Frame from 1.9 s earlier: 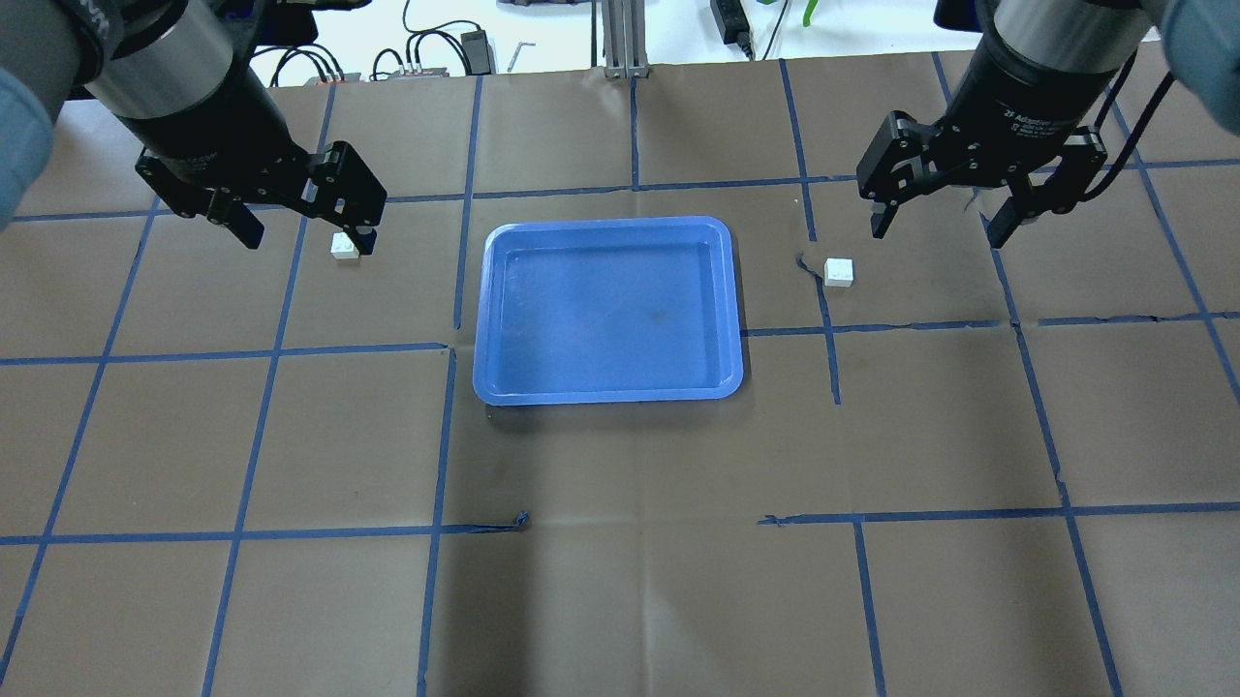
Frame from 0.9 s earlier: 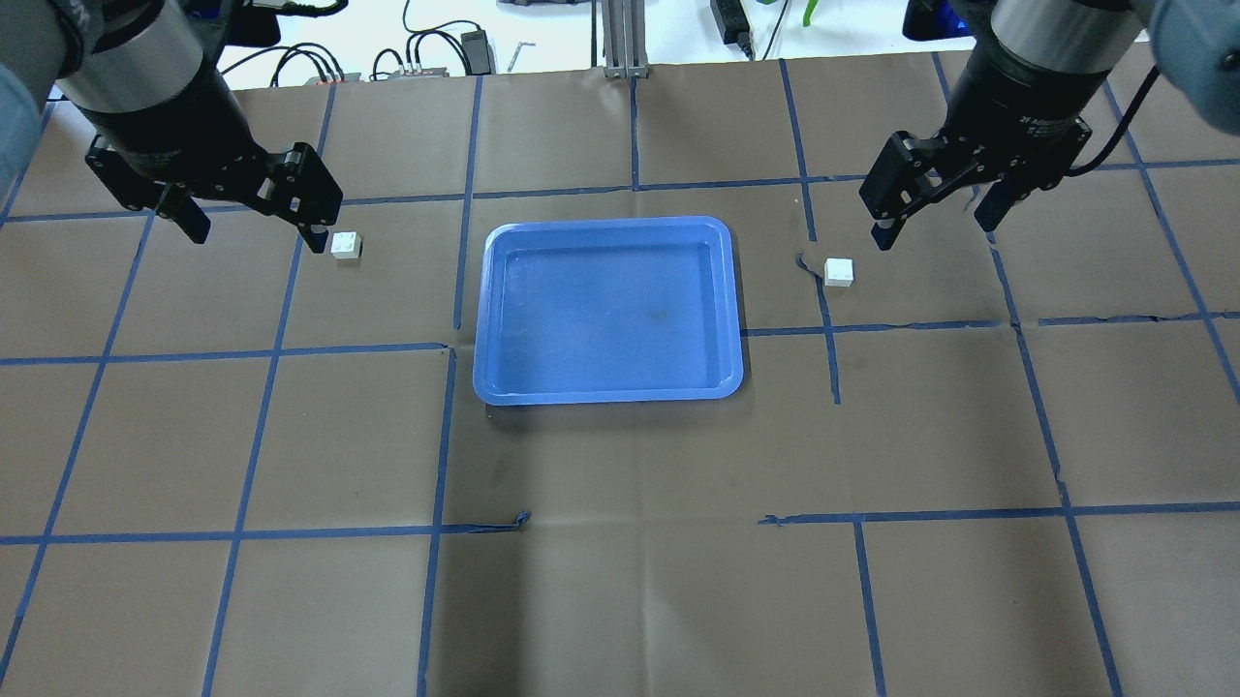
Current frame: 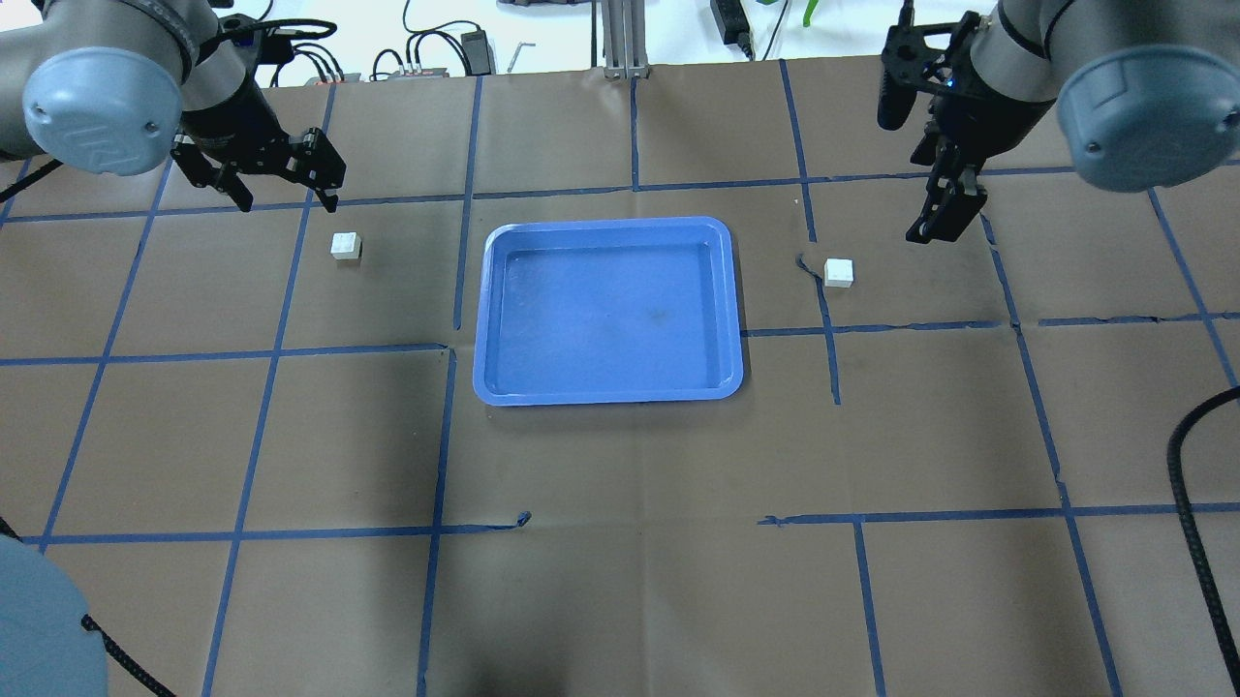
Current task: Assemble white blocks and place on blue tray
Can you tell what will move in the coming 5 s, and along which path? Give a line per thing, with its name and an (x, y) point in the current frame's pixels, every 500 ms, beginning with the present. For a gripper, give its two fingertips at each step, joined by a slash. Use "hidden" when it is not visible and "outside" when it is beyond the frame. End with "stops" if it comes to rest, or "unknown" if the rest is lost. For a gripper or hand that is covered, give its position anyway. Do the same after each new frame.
white block: (345, 246) (345, 246) (345, 246) (345, 246) (343, 241) (400, 245) (492, 266) hidden hidden hidden (583, 319)
white block: (839, 273) (839, 273) (839, 273) (839, 273) (839, 273) (839, 273) (839, 273) (841, 269) (858, 248) (875, 240) (870, 256)
robot's left gripper: (253, 207)/(331, 207) (300, 218)/(364, 220) (323, 236)/(382, 237) (337, 242)/(374, 242) (342, 237)/(364, 240) (394, 233)/(411, 246) (505, 253)/(512, 274) (576, 286)/(578, 309) (597, 314)/(599, 336) (598, 297)/(601, 333) (559, 255)/(567, 319)
robot's right gripper: (913, 237)/(919, 166) (899, 247)/(890, 181) (864, 283)/(860, 224) (854, 305)/(848, 249) (852, 302)/(846, 246) (842, 295)/(838, 244) (837, 290)/(834, 258) (838, 279)/(836, 258) (858, 257)/(856, 234) (873, 256)/(871, 230) (866, 271)/(862, 244)

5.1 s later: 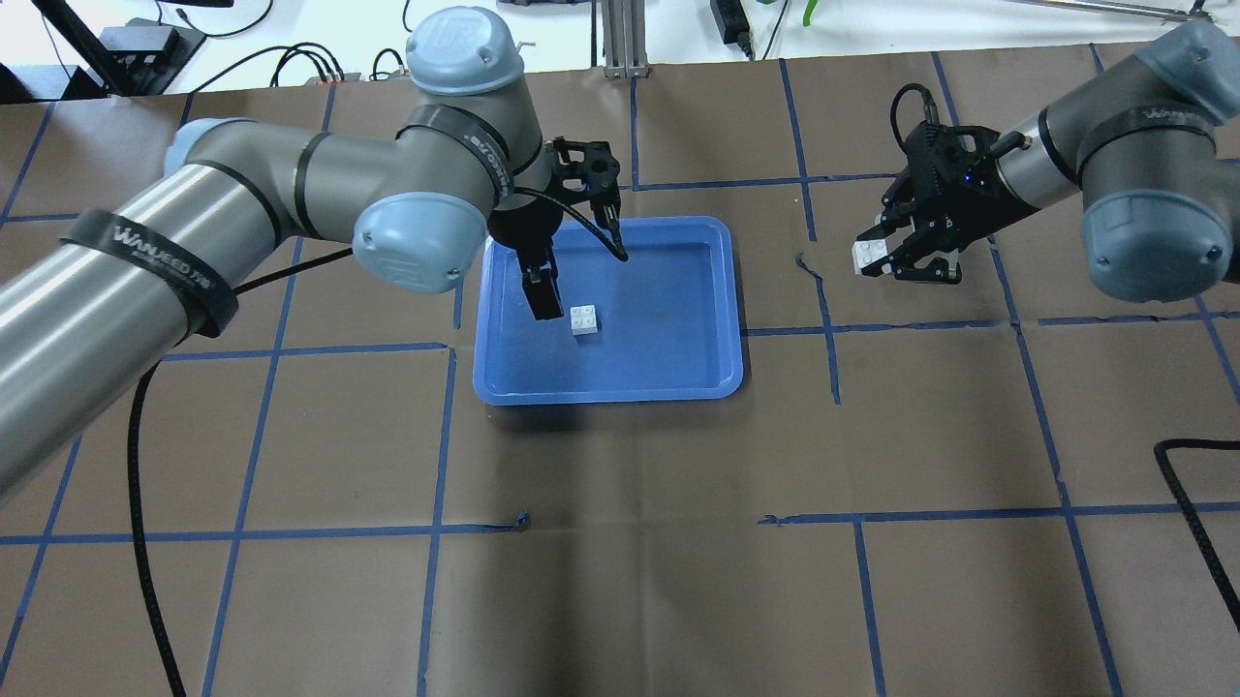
white block: (870, 257) (779, 265) (699, 277) (651, 299) (620, 315) (606, 323) stops
robot's left gripper: (545, 253)/(556, 317) (435, 248)/(472, 312) (392, 234)/(443, 298) (366, 215)/(452, 248) (342, 195)/(443, 201) (321, 195)/(426, 186) (298, 197)/(403, 195) stops
robot's right gripper: (863, 272)/(859, 245) (789, 278)/(786, 253) (683, 291)/(684, 266) (633, 313)/(633, 289) (616, 329)/(617, 306) (604, 339)/(605, 316) (600, 339)/(602, 316) (600, 335)/(602, 312) stops

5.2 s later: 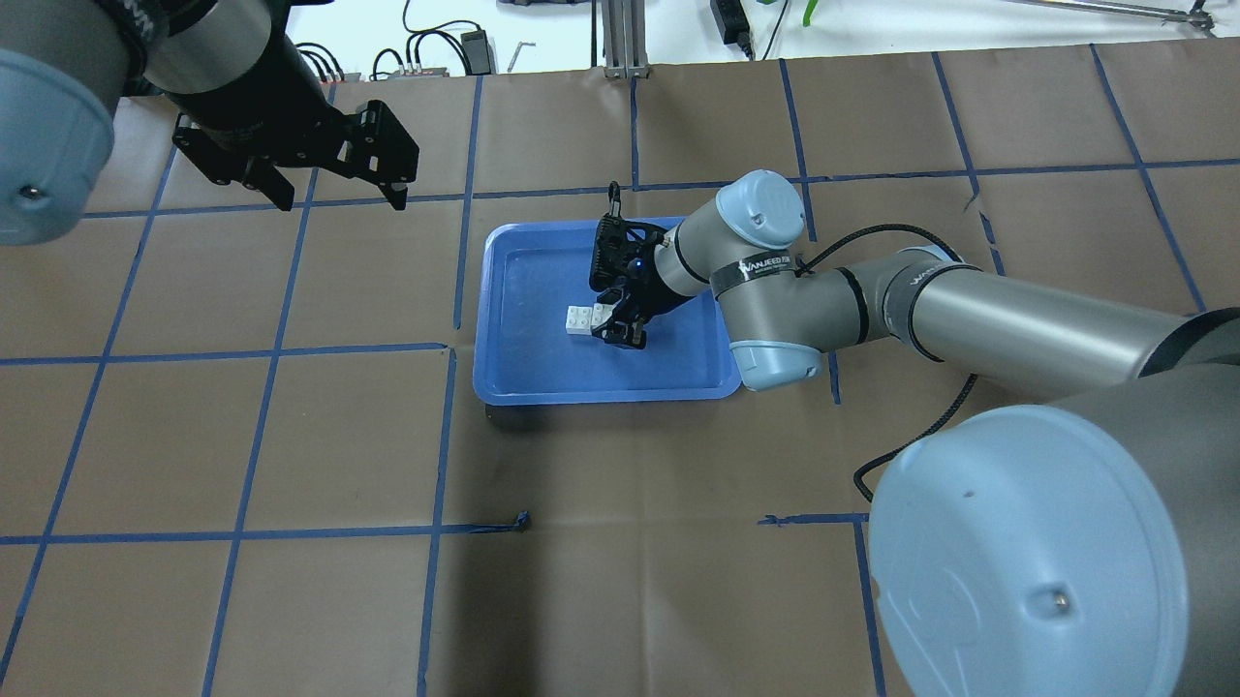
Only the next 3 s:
robot's right gripper: (598, 334)/(603, 303) (599, 335)/(604, 304) (607, 330)/(624, 273) (684, 294)/(714, 241) (792, 283)/(843, 237) (856, 261)/(948, 247) (881, 220)/(990, 219)

